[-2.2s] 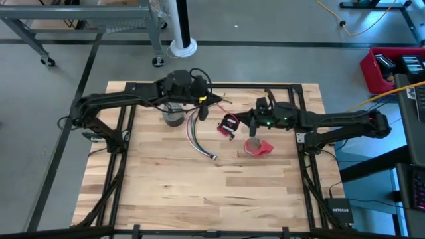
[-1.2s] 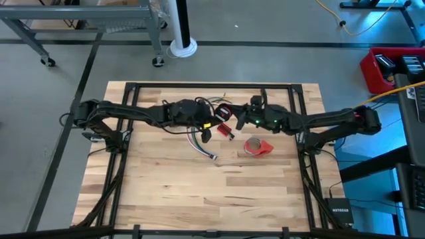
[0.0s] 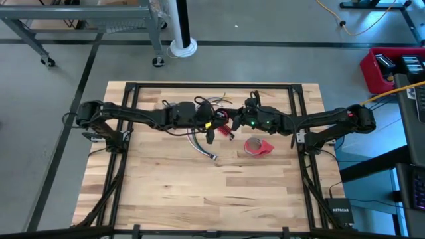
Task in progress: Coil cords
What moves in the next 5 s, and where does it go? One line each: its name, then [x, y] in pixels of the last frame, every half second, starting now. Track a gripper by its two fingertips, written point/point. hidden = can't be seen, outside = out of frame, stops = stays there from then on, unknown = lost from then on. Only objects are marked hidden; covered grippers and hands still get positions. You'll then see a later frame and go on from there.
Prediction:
black spool of red wire: [221, 116] [222, 119] [222, 123] [223, 126] [225, 130] [226, 132] [227, 134] [227, 135] [227, 135] [220, 128] [207, 110]
robot's left gripper: [228, 121]/[228, 121] [234, 121]/[234, 121] [232, 117]/[232, 117] [225, 115]/[225, 115] [222, 117]/[222, 117] [223, 121]/[223, 122] [222, 121]/[222, 123] [221, 126]/[221, 127] [221, 129]/[221, 130] [222, 131]/[222, 131] [221, 122]/[221, 122]
robot's right gripper: [224, 110]/[224, 110] [224, 114]/[224, 114] [223, 120]/[223, 120] [225, 123]/[225, 123] stops

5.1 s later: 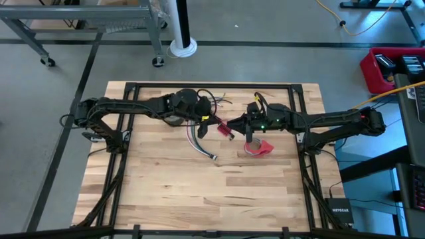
robot's left gripper: [221, 122]/[221, 122] [220, 122]/[220, 122] [219, 119]/[219, 119] [220, 123]/[220, 123] [220, 130]/[220, 130] [219, 133]/[219, 133] [218, 128]/[218, 131] [201, 111]/[203, 116] [181, 121]/[184, 125] [197, 102]/[200, 107] [199, 99]/[202, 101]
robot's right gripper: [227, 125]/[227, 123] [229, 123]/[229, 121] [233, 105]/[235, 103] [224, 94]/[225, 94] [210, 95]/[212, 94] [210, 98]/[211, 97] [210, 99]/[211, 98] [210, 99]/[212, 98] stops

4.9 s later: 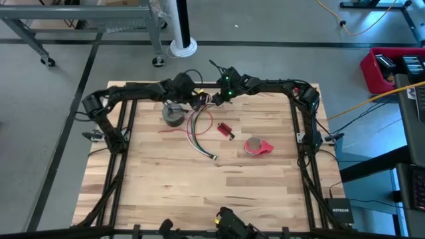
black spool of red wire: [203, 99] [203, 99] [203, 99] [203, 98] [203, 98] [203, 98] [203, 96] [202, 93] [200, 85] [194, 77] [190, 86]
robot's left gripper: [197, 99]/[200, 101] [201, 99]/[203, 101] [201, 93]/[202, 93] [190, 91]/[194, 93] [193, 95]/[196, 98] [197, 94]/[200, 96] [197, 96]/[200, 98] [198, 96]/[198, 96] [195, 85]/[195, 85] [186, 73]/[186, 73] [183, 89]/[183, 89]
robot's right gripper: [212, 102]/[214, 101] [211, 102]/[213, 101] [212, 102]/[214, 101] [212, 102]/[214, 101] [211, 103]/[213, 102] [211, 103]/[213, 102] [210, 104]/[212, 104] [211, 105]/[213, 105] [212, 107]/[214, 107] [218, 96]/[219, 95] [219, 115]/[220, 113]

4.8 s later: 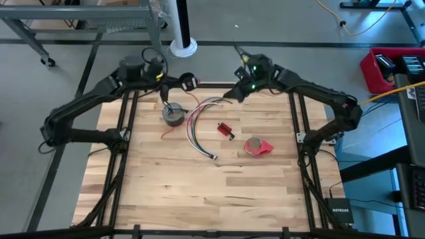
black spool of red wire: [189, 82] [193, 93] [197, 104] [199, 105] [195, 101] [195, 100] [195, 100] [193, 104] [193, 109] [199, 116] [211, 112]
robot's left gripper: [182, 81]/[182, 81] [187, 98]/[187, 98] [190, 100]/[190, 100] [193, 101]/[193, 101] [188, 99]/[188, 99] [188, 99]/[188, 99] [189, 97]/[189, 97] [189, 98]/[189, 98] [184, 106]/[184, 106] [193, 113]/[193, 113] [204, 111]/[204, 111]
robot's right gripper: [223, 98]/[224, 97] [210, 123]/[211, 121] [207, 127]/[208, 125] [199, 135]/[200, 133] [199, 136]/[200, 134] [199, 134]/[199, 132] [199, 132]/[199, 131] [199, 132]/[199, 131] [213, 117]/[213, 117] [218, 108]/[218, 108] [217, 111]/[217, 111]

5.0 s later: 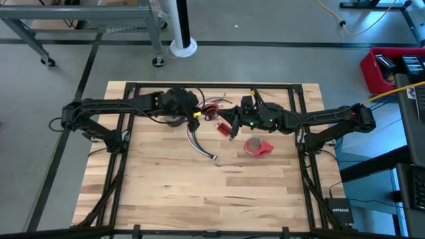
black spool of red wire: [211, 112] [218, 108] [212, 110] [206, 113] [201, 115] [201, 114] [201, 113] [201, 112] [204, 113] stops
robot's left gripper: [204, 111]/[204, 111] [212, 107]/[212, 107] [212, 108]/[212, 108] [199, 110]/[199, 110] [196, 116]/[196, 116] [196, 115]/[196, 115] [195, 111]/[195, 111] [196, 112]/[196, 112] [203, 115]/[203, 115] [205, 112]/[205, 112] [208, 110]/[208, 110]
robot's right gripper: [217, 111]/[217, 111] [210, 121]/[210, 121] [208, 125]/[208, 125] [212, 122]/[213, 122] [213, 114]/[213, 114] [211, 113]/[211, 113] [212, 116]/[212, 116] [208, 112]/[208, 112] [207, 113]/[207, 113] [207, 113]/[208, 113] [206, 117]/[206, 117]

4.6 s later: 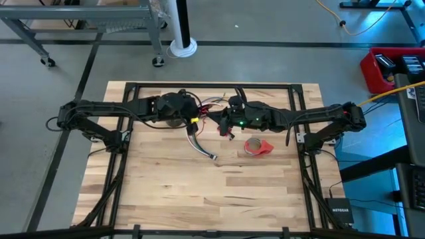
black spool of red wire: [201, 111] [205, 109] [208, 107] [210, 105] [209, 104] [208, 103] [205, 105] [201, 109] [198, 112] stops
robot's left gripper: [205, 111]/[205, 111] [208, 110]/[208, 110] [211, 107]/[211, 107] [213, 105]/[213, 105] [213, 105]/[213, 105] [212, 104]/[212, 104] [207, 103]/[207, 103] [201, 109]/[201, 109] [195, 114]/[195, 114] stops
robot's right gripper: [207, 113]/[208, 113] [206, 118]/[206, 117] [205, 118]/[206, 117] [205, 120]/[206, 119] [204, 127]/[205, 125] [209, 129]/[210, 128] [212, 127]/[212, 127] [215, 120]/[215, 120] [216, 119]/[217, 119] [213, 114]/[213, 114] [207, 114]/[207, 114]

